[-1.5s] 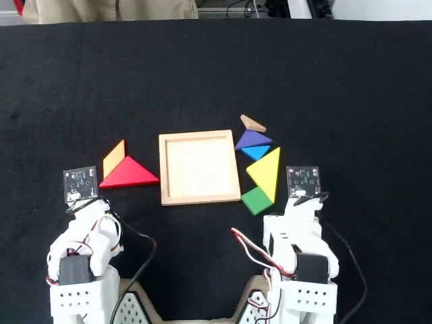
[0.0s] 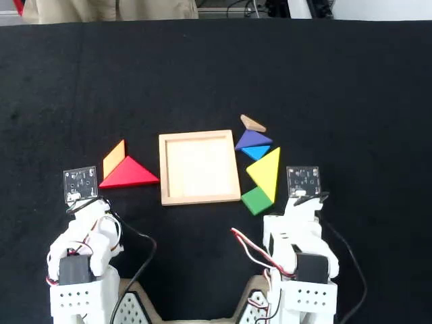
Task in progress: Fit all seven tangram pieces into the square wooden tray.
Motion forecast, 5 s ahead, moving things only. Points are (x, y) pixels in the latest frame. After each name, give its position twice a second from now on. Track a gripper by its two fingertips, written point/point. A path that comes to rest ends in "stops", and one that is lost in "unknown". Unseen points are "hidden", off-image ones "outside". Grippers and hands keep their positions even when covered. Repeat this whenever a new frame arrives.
left gripper: (89, 204)/(97, 202) (86, 191)/(93, 189) (82, 178)/(90, 176) (92, 168)/(99, 166) (103, 163)/(111, 162) (105, 161)/(116, 161) (101, 160)/(116, 158) (97, 159)/(116, 154) stops
right gripper: (292, 205)/(299, 205) (287, 188)/(295, 189) (283, 171)/(292, 173) (282, 163)/(291, 165) (283, 155)/(295, 157) (280, 148)/(296, 150) (272, 151)/(290, 152) (263, 153)/(284, 153) (258, 155)/(283, 155) (255, 158)/(283, 156) (254, 163)/(283, 160)

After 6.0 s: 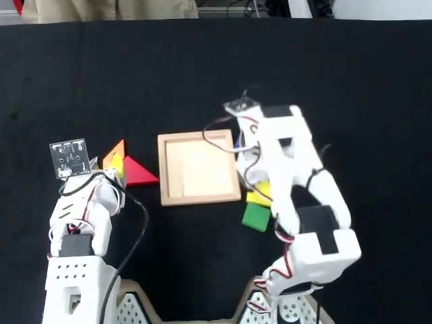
yellow large triangle: (269, 190) (270, 193) (270, 193) (271, 193) (270, 191) (267, 185) (261, 177) (255, 169) (227, 168) (201, 158) (193, 157)
right gripper: (255, 179)/(283, 170) (253, 189)/(282, 174) (252, 195)/(279, 175) (252, 199)/(280, 176) (252, 196)/(279, 174) (249, 188)/(278, 169) (245, 177)/(273, 163) (241, 165)/(269, 157) (213, 164)/(241, 158) (186, 154)/(215, 149) (180, 154)/(208, 149)

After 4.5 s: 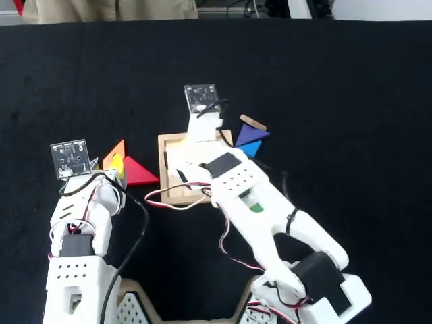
yellow large triangle: (201, 158) (193, 157) (192, 158) (190, 160) (190, 162) (197, 169) (198, 179) (199, 183) (200, 186) (200, 188) (201, 190)
right gripper: (186, 154)/(215, 149) (180, 154)/(208, 149) (181, 148)/(208, 141) (182, 142)/(207, 134) (188, 143)/(211, 134) (201, 154)/(222, 146) (215, 167)/(231, 160) (212, 170)/(227, 163) (205, 170)/(220, 163) (198, 169)/(213, 163) (201, 153)/(217, 146)

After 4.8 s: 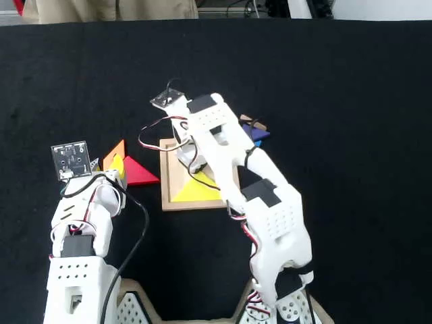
red large triangle: (128, 175) (128, 175) (128, 175) (128, 175) (128, 175) (128, 175) (128, 176) (124, 183) (119, 191) stops
left gripper: (97, 159)/(117, 154) (97, 159)/(111, 156) (111, 169)/(121, 167) (115, 171)/(124, 171) (120, 166)/(128, 167) (131, 166)/(139, 168) (140, 171)/(148, 174) (137, 186)/(143, 191) (126, 201)/(132, 208) (115, 188)/(122, 186) (104, 188)/(118, 172)
right gripper: (198, 171)/(213, 164) (206, 126)/(221, 119) (238, 149)/(253, 145) (253, 163)/(268, 159) (260, 166)/(275, 163) stops

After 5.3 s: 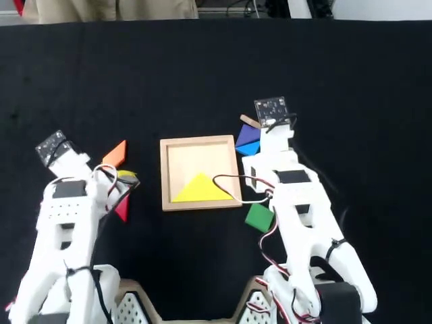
red large triangle: (118, 192) (118, 192) (119, 191) (119, 191) (118, 191) (117, 190) (127, 189) (126, 184) (113, 195) stops
orange parallelogram: (114, 159) (114, 159) (114, 159) (114, 159) (114, 159) (115, 156) (120, 150) stops
left gripper: (99, 197)/(119, 173) (101, 211)/(121, 172) (102, 207)/(123, 169) (103, 206)/(123, 168) (103, 207)/(122, 168) (101, 202)/(120, 165) (110, 193)/(143, 171) (110, 179)/(143, 173) (98, 187)/(133, 183) (94, 187)/(131, 189) (89, 187)/(129, 194)

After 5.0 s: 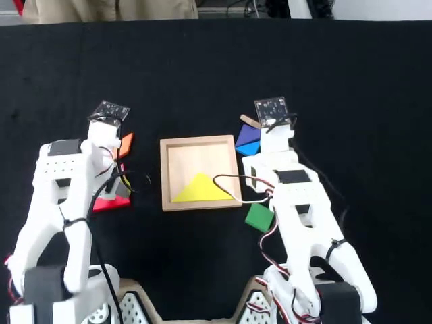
left gripper: (89, 187)/(129, 194) (91, 188)/(135, 201) (92, 188)/(142, 207) (89, 186)/(134, 201) (91, 188)/(135, 205) (92, 189)/(135, 209) (92, 189)/(135, 209) (92, 189)/(135, 208) (94, 189)/(132, 208) (95, 188)/(131, 205) (95, 182)/(132, 198)

